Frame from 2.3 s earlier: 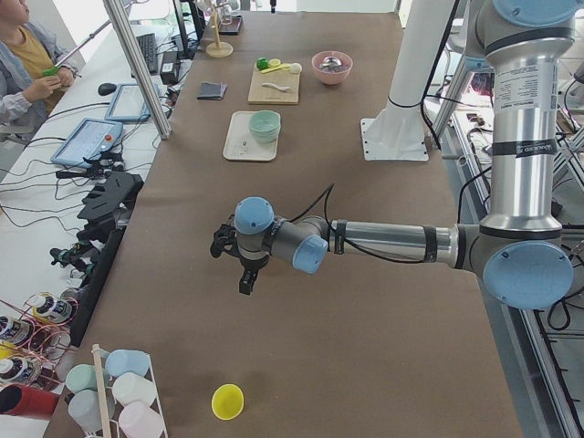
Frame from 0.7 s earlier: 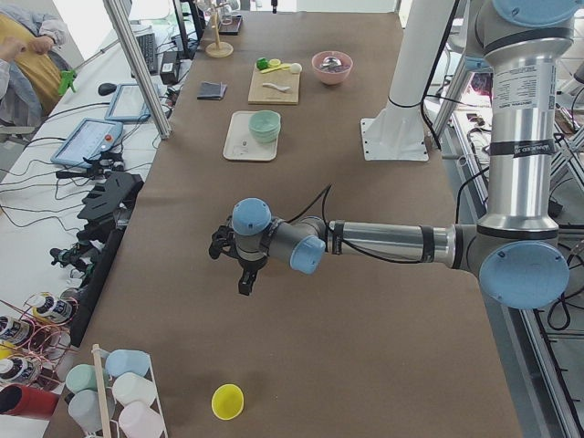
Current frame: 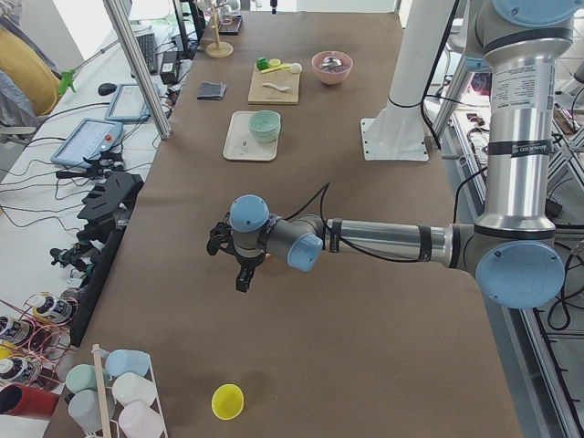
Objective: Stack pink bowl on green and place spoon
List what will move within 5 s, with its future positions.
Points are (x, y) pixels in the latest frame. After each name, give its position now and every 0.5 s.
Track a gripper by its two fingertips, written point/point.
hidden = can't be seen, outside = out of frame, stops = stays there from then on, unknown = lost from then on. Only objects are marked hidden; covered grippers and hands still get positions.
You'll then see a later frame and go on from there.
small pink bowl: (258, 245) (258, 245) (258, 245) (258, 245) (258, 245) (258, 245) (258, 245) (258, 245) (258, 237) (260, 208) (264, 161)
robot's left gripper: (246, 286)/(257, 259) (246, 286)/(257, 259) (246, 286)/(257, 259) (246, 286)/(257, 259) (245, 285)/(256, 258) (245, 273)/(258, 247) (251, 265)/(262, 244) (250, 265)/(258, 248) (254, 246)/(255, 244) (241, 171)/(241, 170) (254, 125)/(254, 124)
robot's right gripper: (274, 15)/(273, 8) (274, 15)/(272, 8) (275, 16)/(273, 9) (276, 16)/(274, 9) (276, 17)/(274, 10) (276, 19)/(274, 13) (276, 22)/(274, 16) (277, 24)/(274, 17) (275, 24)/(273, 17) (269, 28)/(270, 21) (266, 54)/(269, 46)

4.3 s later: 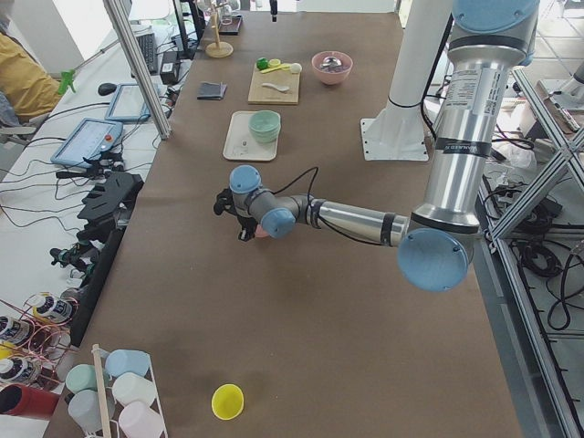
small pink bowl: (258, 224) (263, 177) (267, 130) (268, 112) (267, 116) (265, 120) (265, 120) (265, 120) (265, 120) (265, 120) hidden
robot's left gripper: (244, 201)/(245, 200) (248, 134)/(248, 133) (262, 122)/(262, 121) (265, 123)/(266, 122) (263, 124)/(263, 123) (258, 129)/(261, 118) (255, 128)/(260, 113) (257, 127)/(262, 111) (254, 129)/(259, 114) (244, 141)/(252, 126) (240, 146)/(249, 130)
robot's right gripper: (272, 22)/(272, 15) (267, 44)/(269, 37) (268, 68)/(271, 60) (271, 76)/(274, 67) (271, 82)/(275, 72) (269, 87)/(273, 77) (269, 88)/(271, 83) (271, 88)/(272, 87) (264, 84)/(265, 83) (251, 90)/(252, 89) (247, 108)/(248, 107)

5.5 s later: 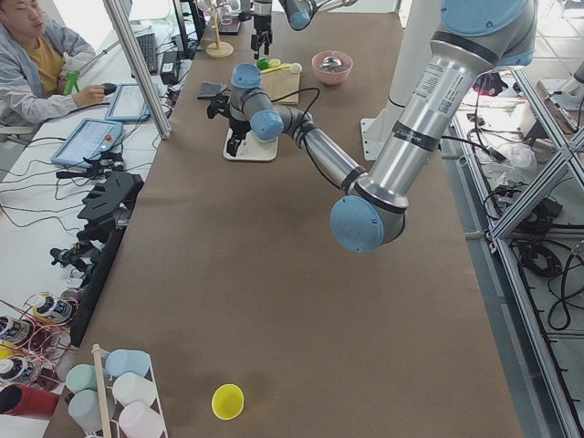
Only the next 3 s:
robot's left gripper: (233, 157)/(242, 141) (227, 200)/(241, 181) (244, 253)/(259, 230) (246, 264)/(261, 240) stops
robot's right gripper: (256, 58)/(265, 54) (269, 22)/(271, 15) (273, 11)/(273, 4) stops

